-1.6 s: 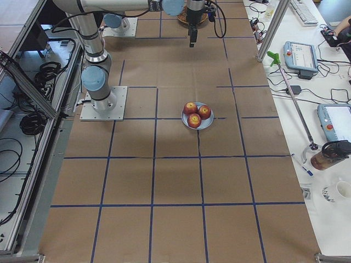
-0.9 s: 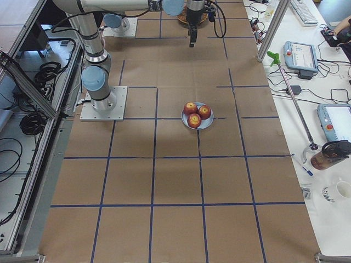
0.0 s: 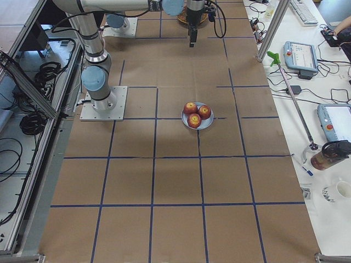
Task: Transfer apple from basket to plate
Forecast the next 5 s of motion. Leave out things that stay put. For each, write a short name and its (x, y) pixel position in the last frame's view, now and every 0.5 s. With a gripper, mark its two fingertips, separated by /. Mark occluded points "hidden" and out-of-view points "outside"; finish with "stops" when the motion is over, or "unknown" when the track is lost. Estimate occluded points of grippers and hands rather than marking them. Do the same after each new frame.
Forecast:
red-yellow apple: hidden hidden hidden hidden hidden hidden hidden hidden (196, 25) (195, 36) (194, 47)
robot's left gripper: outside outside/(186, 1) (192, 3)/(190, 8) (195, 8)/(193, 13) (195, 10)/(193, 16) (191, 14)/(190, 19) (191, 16)/(190, 20) (194, 13)/(194, 16) (196, 21)/(196, 25) (195, 40)/(196, 45) (195, 49)/(195, 54)

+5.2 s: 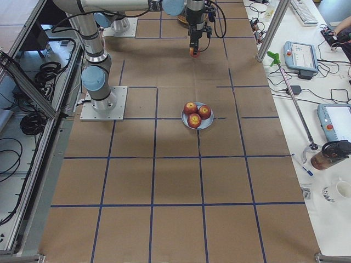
robot's left gripper: (195, 50)/(195, 56) (194, 52)/(194, 57) (194, 51)/(194, 58) (197, 38)/(198, 45) (191, 6)/(190, 13) outside stops
robot's right gripper: (190, 36)/(191, 47) (190, 36)/(191, 47) (190, 36)/(191, 47) (190, 36)/(191, 47) (191, 36)/(192, 47) (195, 37)/(196, 48) (198, 37)/(198, 46) (196, 43)/(196, 51) (194, 49)/(194, 58) (195, 52)/(196, 61) (194, 53)/(195, 62)

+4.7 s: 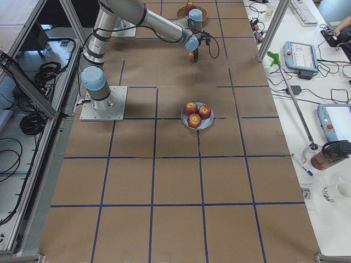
red-yellow apple: (194, 55) (195, 54) (196, 54) (198, 53) (198, 73) (198, 96) (198, 101) (197, 104) (197, 107) stops
robot's left gripper: outside outside outside outside/(175, 2) outside/(178, 1) stops
robot's right gripper: (195, 53)/(195, 62) (194, 54)/(195, 61) (196, 51)/(197, 57) (198, 49)/(199, 55) (199, 74)/(201, 81) (198, 96)/(200, 104) (197, 102)/(199, 110) (196, 104)/(198, 113) (196, 106)/(199, 114) (198, 98)/(202, 111) (200, 76)/(205, 88)

